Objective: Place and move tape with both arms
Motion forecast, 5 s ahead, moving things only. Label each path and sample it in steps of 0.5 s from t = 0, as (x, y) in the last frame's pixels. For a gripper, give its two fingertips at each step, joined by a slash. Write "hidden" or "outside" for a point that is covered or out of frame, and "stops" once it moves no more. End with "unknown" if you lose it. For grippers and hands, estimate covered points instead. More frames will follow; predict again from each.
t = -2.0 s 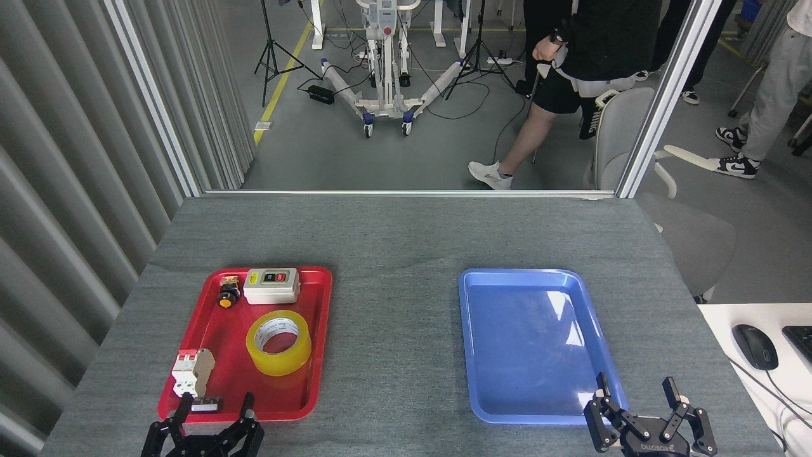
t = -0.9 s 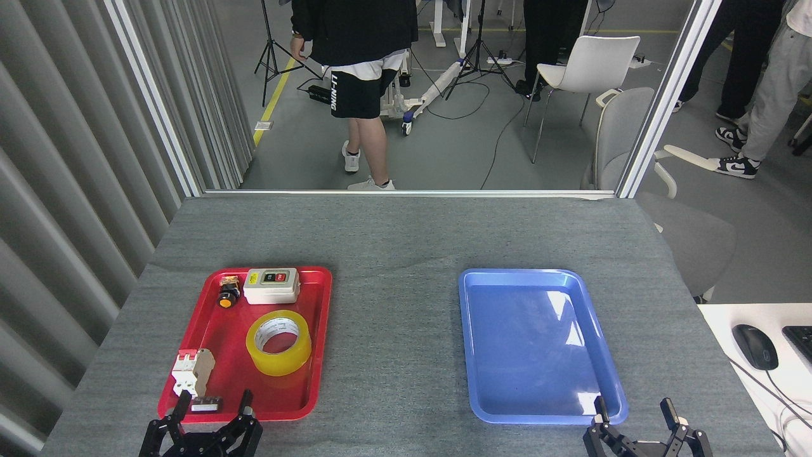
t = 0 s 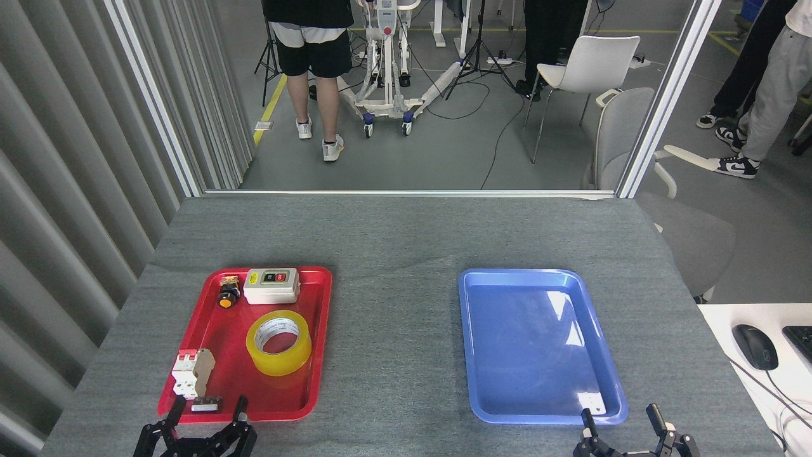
robot's left gripper: (183, 392)/(240, 392) (207, 319)/(259, 321) (256, 289)/(301, 293) (239, 312)/(284, 316) (212, 321)/(259, 325) (234, 319)/(276, 326) (246, 329)/(278, 335) (246, 326)/(277, 331) (239, 330)/(270, 334) (245, 335)/(265, 337) (248, 336)/(256, 337)
robot's right gripper: (647, 405)/(587, 410) (649, 404)/(588, 409) (633, 406)/(574, 412) (629, 410)/(571, 416) (628, 411)/(570, 418) (628, 414)/(570, 421) (629, 414)/(571, 420) (626, 409)/(568, 415) (623, 405)/(566, 410) (619, 402)/(562, 406) (623, 398)/(566, 402)

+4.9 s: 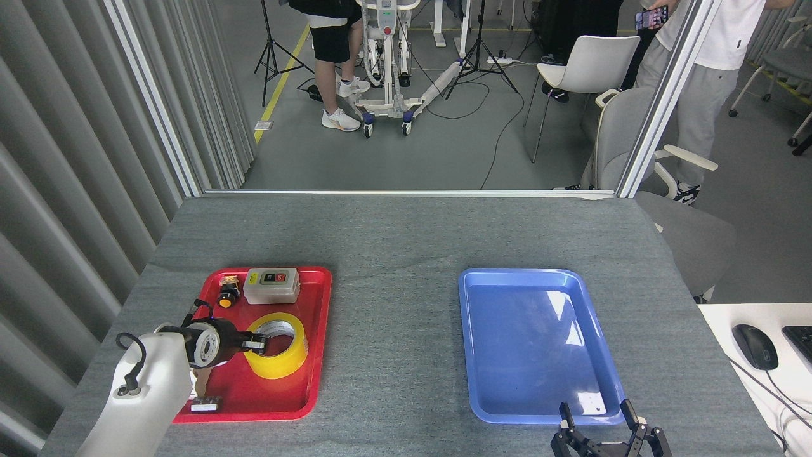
yellow tape roll: (275, 345) (280, 316) (304, 299) (359, 335) (418, 375) (450, 389) (451, 389) (449, 388) (446, 387) stops
robot's left gripper: (248, 336)/(260, 337) (248, 309)/(253, 309) (283, 287)/(283, 287) (350, 341)/(350, 341) (412, 360)/(412, 360) (444, 378)/(444, 378) (441, 378)/(441, 378) (439, 376)/(439, 376) (436, 375)/(436, 375) stops
robot's right gripper: (622, 400)/(565, 404) (625, 387)/(568, 391) (638, 387)/(583, 387) (679, 371)/(634, 367) (615, 389)/(594, 397) (558, 401)/(549, 427) (529, 396)/(518, 431) (494, 389)/(483, 429) (470, 389)/(459, 425) (452, 387)/(445, 410) (452, 391)/(445, 412)

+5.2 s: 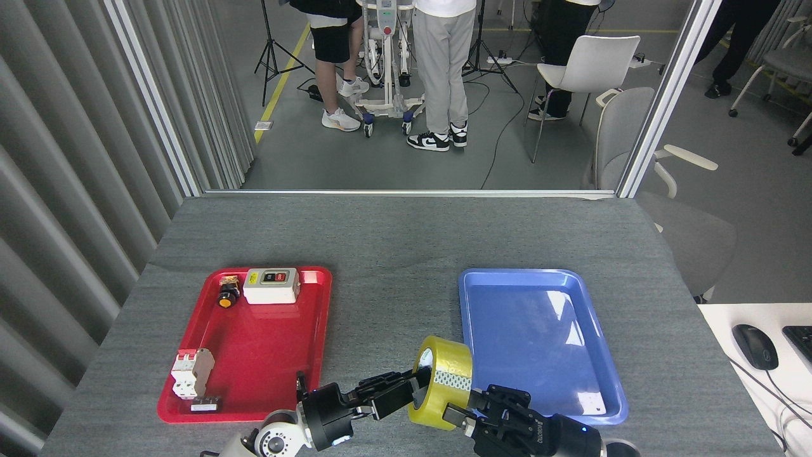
yellow tape roll: (440, 383) (436, 381) (436, 381) (444, 379) (455, 368) (518, 324) (534, 288) (550, 299) (556, 323) (545, 333) (538, 337)
robot's left gripper: (431, 372)/(431, 372) (426, 371)/(426, 371) (421, 370)/(425, 372) (399, 366)/(410, 372) (379, 360)/(393, 366) (283, 325)/(301, 324) (221, 305)/(272, 302) (216, 324)/(272, 323) (216, 336)/(270, 330) (236, 342)/(291, 342) (238, 345)/(293, 346)
robot's right gripper: (452, 391)/(446, 410) (451, 392)/(447, 405) (450, 393)/(447, 403) (448, 391)/(446, 398) (445, 389)/(444, 393) (536, 337)/(534, 339) (524, 288)/(521, 289) (534, 297)/(530, 298) (543, 319)/(538, 319) (528, 328)/(523, 328) (537, 332)/(508, 330)

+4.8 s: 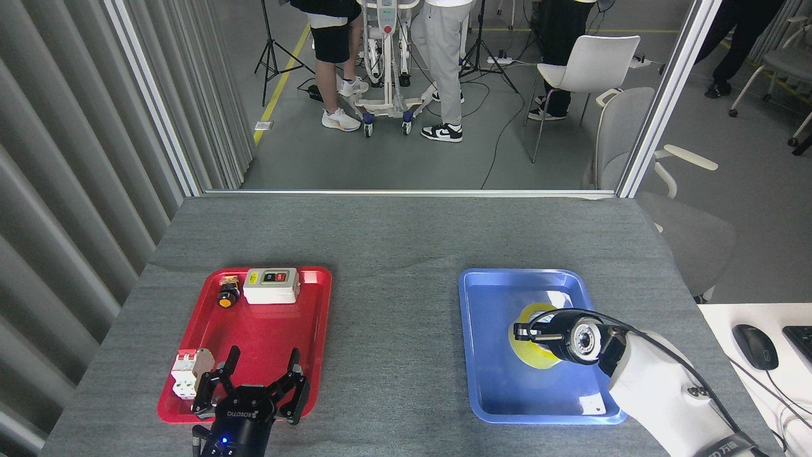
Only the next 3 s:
robot's right gripper: (528, 332)/(515, 331) (543, 330)/(503, 328) (560, 276)/(524, 275) (609, 289)/(564, 288) (642, 355)/(585, 357) (667, 373)/(608, 372) (672, 373)/(613, 371)

